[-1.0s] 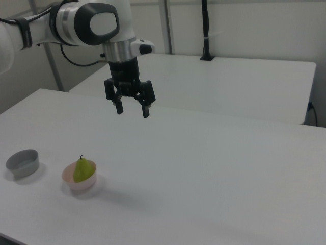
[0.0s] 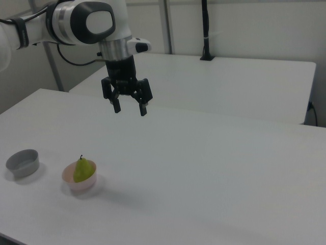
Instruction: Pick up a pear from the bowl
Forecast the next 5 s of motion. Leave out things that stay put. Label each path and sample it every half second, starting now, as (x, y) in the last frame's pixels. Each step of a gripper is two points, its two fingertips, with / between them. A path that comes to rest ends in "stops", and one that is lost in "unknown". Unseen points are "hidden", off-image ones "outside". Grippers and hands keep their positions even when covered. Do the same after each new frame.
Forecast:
green pear: (83, 171) (83, 171) (83, 171) (83, 171) (83, 171) (83, 171) (83, 171) (80, 170) (77, 168) (75, 165) (78, 151)
gripper: (144, 115)/(120, 113) (132, 112)/(108, 111) (98, 105)/(73, 107) (82, 122)/(56, 124) (85, 147)/(60, 149) (92, 162)/(68, 166) (93, 170)/(71, 173) (89, 171)/(74, 174) (89, 171)/(73, 173) (83, 161)/(66, 163) (87, 148)/(71, 151)

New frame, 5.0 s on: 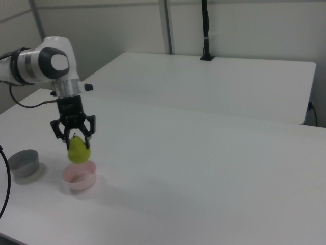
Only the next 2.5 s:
green pear: (78, 151) (122, 142) (139, 154) (147, 160) (147, 162) (148, 163)
gripper: (87, 148)/(71, 151) (131, 139)/(115, 140) (154, 149)/(138, 149) (155, 161)/(141, 161) (158, 160)/(136, 160) (159, 135)/(136, 136)

